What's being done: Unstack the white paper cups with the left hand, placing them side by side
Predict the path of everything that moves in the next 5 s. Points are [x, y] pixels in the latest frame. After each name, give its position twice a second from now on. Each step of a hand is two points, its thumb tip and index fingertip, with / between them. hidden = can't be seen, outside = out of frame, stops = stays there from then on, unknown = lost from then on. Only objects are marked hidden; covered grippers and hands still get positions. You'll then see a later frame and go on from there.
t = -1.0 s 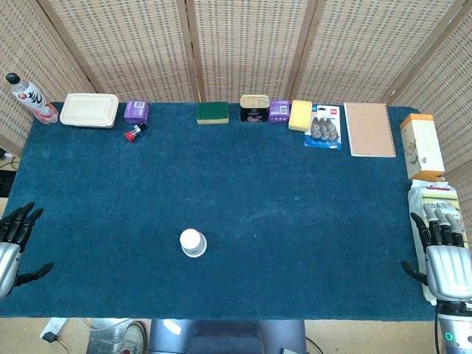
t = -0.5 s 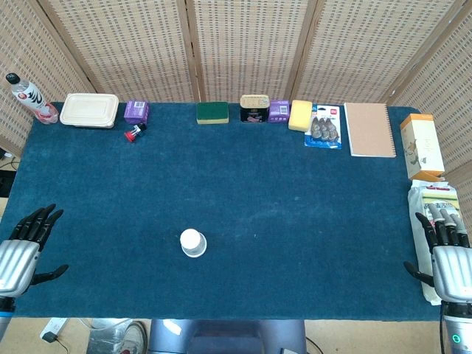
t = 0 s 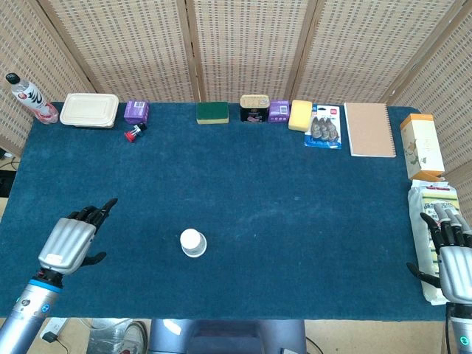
white paper cup: [193, 243] [193, 243] [193, 243] [193, 243] [193, 243] [193, 243] [193, 243] [190, 238] [177, 231] [165, 230] [162, 237]
left robot hand: [105, 254]/[117, 199] [156, 257]/[176, 205] [174, 257]/[195, 209] [181, 254]/[197, 221] [184, 253]/[198, 226] [185, 251]/[197, 227] [186, 250]/[196, 228] [181, 246]/[192, 223] [167, 240]/[177, 217] [155, 239]/[163, 216] [152, 244]/[160, 222]

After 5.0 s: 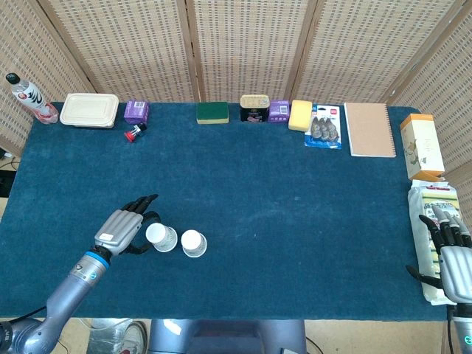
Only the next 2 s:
left robot hand: [152, 244]/[160, 222] [153, 245]/[162, 223] [154, 245]/[163, 223] [155, 245]/[165, 220] [156, 246]/[167, 205]

